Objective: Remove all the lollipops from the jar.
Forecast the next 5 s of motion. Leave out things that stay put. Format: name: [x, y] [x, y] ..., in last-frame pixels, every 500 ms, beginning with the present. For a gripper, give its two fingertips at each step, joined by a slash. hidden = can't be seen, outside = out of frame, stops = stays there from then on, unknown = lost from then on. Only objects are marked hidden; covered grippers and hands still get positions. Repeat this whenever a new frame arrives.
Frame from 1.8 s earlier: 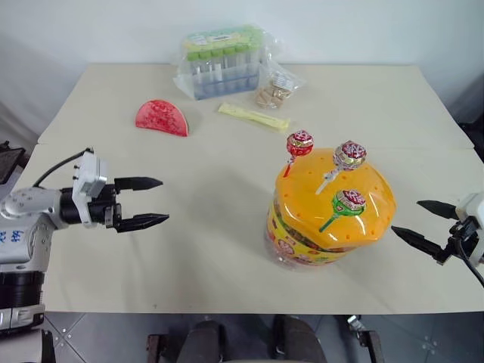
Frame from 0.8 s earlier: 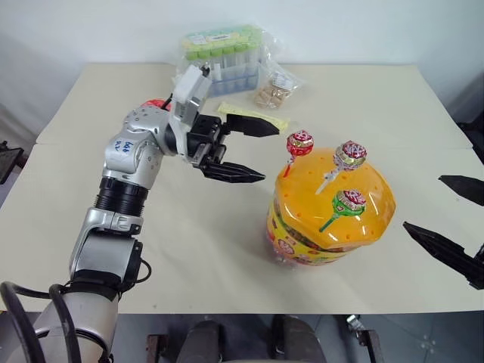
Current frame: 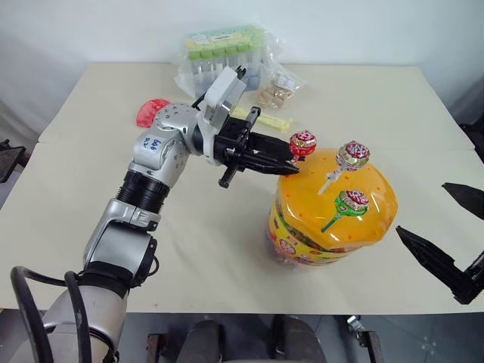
red lollipop: [301, 148] [254, 157] [195, 170] [163, 180] [159, 181] [156, 182] hidden [154, 183] hidden [154, 183] [154, 183]
purple lollipop with white stick: [349, 161] [348, 159] [348, 157] [352, 157] [354, 156] [356, 155] [356, 155] [359, 155] [370, 128] [327, 68] [231, 133]
green lollipop: [349, 206] [346, 206] [344, 205] [346, 204] [348, 202] [349, 200] [350, 199] [352, 199] [351, 195] stops
left gripper: [305, 158]/[300, 171] [257, 165]/[255, 169] [197, 174]/[196, 177] [180, 174]/[177, 183] [216, 154]/[209, 178] [251, 134]/[241, 174] [315, 130]/[292, 182] [349, 150]/[331, 188] [362, 140]/[357, 153] [319, 87]/[319, 93] [227, 142]/[225, 145]
right gripper: [442, 185]/[396, 228] [439, 184]/[398, 227] [437, 182]/[400, 225] [434, 180]/[400, 223] [439, 181]/[405, 223] [444, 183]/[410, 224] [447, 183]/[412, 226] [451, 188]/[412, 229] [456, 188]/[414, 229] [459, 181]/[416, 224] [445, 183]/[406, 225]

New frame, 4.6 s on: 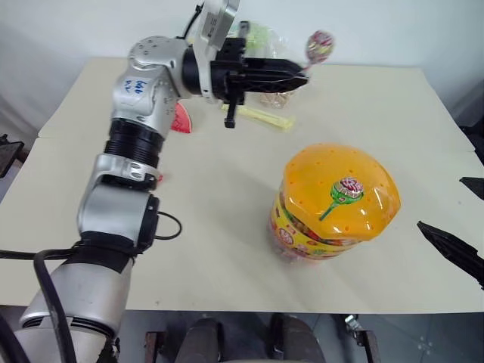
purple lollipop with white stick: [316, 54] [209, 152] [169, 211] [155, 216] [150, 219] [150, 219] [150, 219] [150, 219] hidden hidden [150, 219]
green lollipop: [344, 195] [349, 194] [349, 194] [348, 195] [347, 195] [345, 194] [347, 194] [348, 189] [351, 165] [353, 140] [292, 91]
left gripper: [308, 74]/[308, 80] [206, 159]/[205, 162] [166, 214]/[165, 218] [159, 213]/[162, 226] [177, 174]/[182, 206] [262, 117]/[253, 160] [322, 136]/[297, 186] [342, 184]/[305, 233] [350, 169]/[327, 200] [359, 154]/[349, 167] [295, 102]/[295, 109]
right gripper: [459, 180]/[417, 223] [442, 184]/[404, 225] [427, 185]/[393, 223] [433, 185]/[399, 225] [435, 188]/[404, 231] [440, 194]/[416, 248] [451, 201]/[433, 259] [451, 198]/[432, 255] [450, 191]/[429, 247] [448, 185]/[426, 240] [436, 179]/[418, 234]

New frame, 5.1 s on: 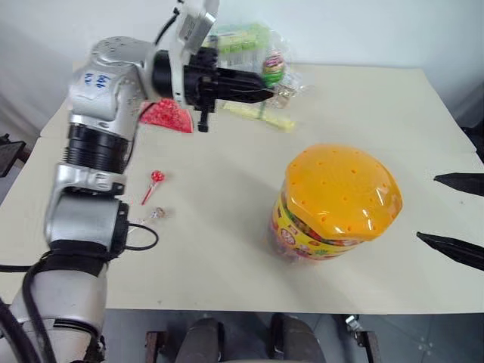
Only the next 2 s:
green lollipop: [271, 77] [127, 150] [82, 200] [83, 209] hidden
left gripper: [273, 87]/[274, 95] [129, 155]/[128, 158] [92, 198]/[90, 203] [135, 141]/[153, 162] [172, 181]/[180, 209]
right gripper: [433, 178]/[416, 234] [420, 172]/[408, 225] [412, 171]/[402, 220] [421, 164]/[404, 209] [412, 178]/[396, 216]

